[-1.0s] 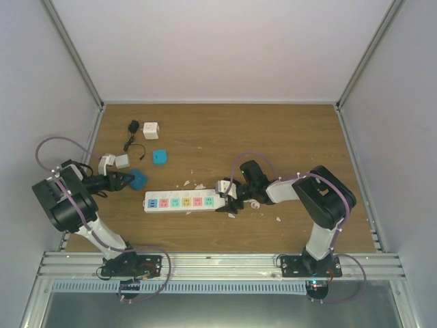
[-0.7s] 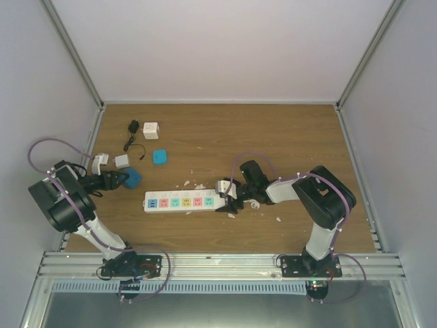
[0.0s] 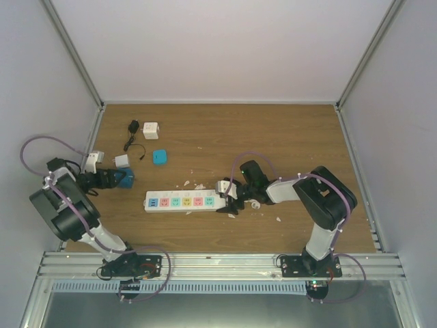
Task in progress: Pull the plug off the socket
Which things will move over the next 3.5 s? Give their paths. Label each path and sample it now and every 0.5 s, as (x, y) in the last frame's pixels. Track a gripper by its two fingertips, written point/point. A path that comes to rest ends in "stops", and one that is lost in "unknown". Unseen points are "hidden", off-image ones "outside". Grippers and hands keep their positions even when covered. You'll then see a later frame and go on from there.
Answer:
white power strip: (184, 201) (184, 201) (186, 200) (206, 186) (239, 167) (268, 159) (276, 158) (277, 159)
robot's left gripper: (110, 172)/(125, 173) (100, 160)/(120, 166) (99, 156)/(119, 164) (99, 153)/(120, 162) (104, 147)/(125, 158) (125, 140)/(143, 154) (153, 144)/(168, 159) (151, 111)/(171, 125)
robot's right gripper: (217, 211)/(216, 189) (203, 210)/(200, 186) (195, 210)/(192, 190) (215, 198)/(216, 179) (246, 170)/(257, 157) (266, 164)/(283, 157) (269, 167)/(291, 162) (271, 126)/(293, 118)

